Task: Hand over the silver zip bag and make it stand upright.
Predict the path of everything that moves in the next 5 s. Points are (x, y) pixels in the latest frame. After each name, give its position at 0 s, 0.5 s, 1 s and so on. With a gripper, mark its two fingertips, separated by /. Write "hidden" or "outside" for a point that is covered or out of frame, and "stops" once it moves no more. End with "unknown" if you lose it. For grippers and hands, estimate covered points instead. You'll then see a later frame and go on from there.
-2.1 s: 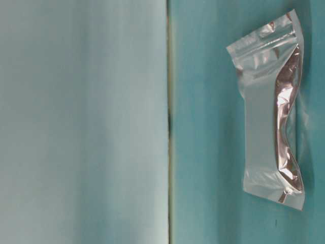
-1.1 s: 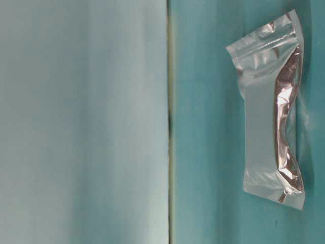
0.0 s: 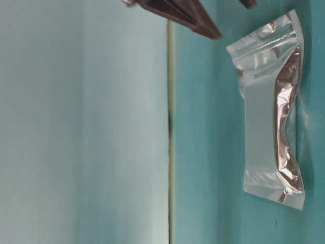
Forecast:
silver zip bag: (270, 111) (270, 111) (270, 111) (262, 113) (254, 116) (236, 114) (203, 106) (172, 99) (168, 103) (164, 109) (172, 109)
left gripper: (219, 37)/(252, 6) (250, 69)/(272, 39) (250, 84)/(271, 51) (244, 77)/(258, 55) (238, 71)/(245, 60) (213, 71)/(215, 66) (163, 79)/(164, 75) (117, 87)/(116, 84) (118, 95)/(116, 93) (119, 102)/(118, 100) (126, 102)/(125, 100)

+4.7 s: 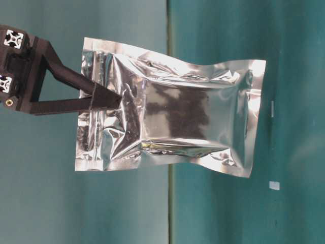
silver zip bag: (168, 108) (174, 109) (180, 104) (185, 101) (188, 104) (187, 107) (187, 107) (188, 107) (189, 107) (191, 107) (192, 107)
left gripper: (121, 103)/(119, 101) (129, 102)/(127, 100) (135, 97)/(134, 95) (142, 94)/(140, 92) (145, 96)/(144, 95) (146, 99)/(145, 97) (148, 99)/(146, 97) (149, 98)/(147, 97) (151, 98)/(149, 97) (153, 98)/(151, 97) (154, 98)/(153, 97)
right gripper: outside (143, 243)/(136, 240) (150, 242)/(141, 232) (159, 234)/(148, 221) (170, 219)/(156, 207) (182, 199)/(168, 189) (201, 167)/(188, 161) (220, 134)/(208, 132) (231, 112)/(221, 113) (232, 105)/(223, 109) (232, 102)/(223, 107)

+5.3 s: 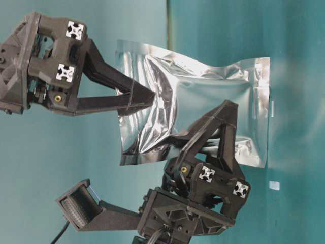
left gripper: (154, 99)/(153, 98) (162, 102)/(142, 106) (139, 95)/(127, 94) (69, 56)/(72, 53) (68, 13)/(72, 10) (83, 7)/(88, 3) (87, 5)/(92, 2) (88, 5)/(93, 2) (92, 3)/(96, 0) stops

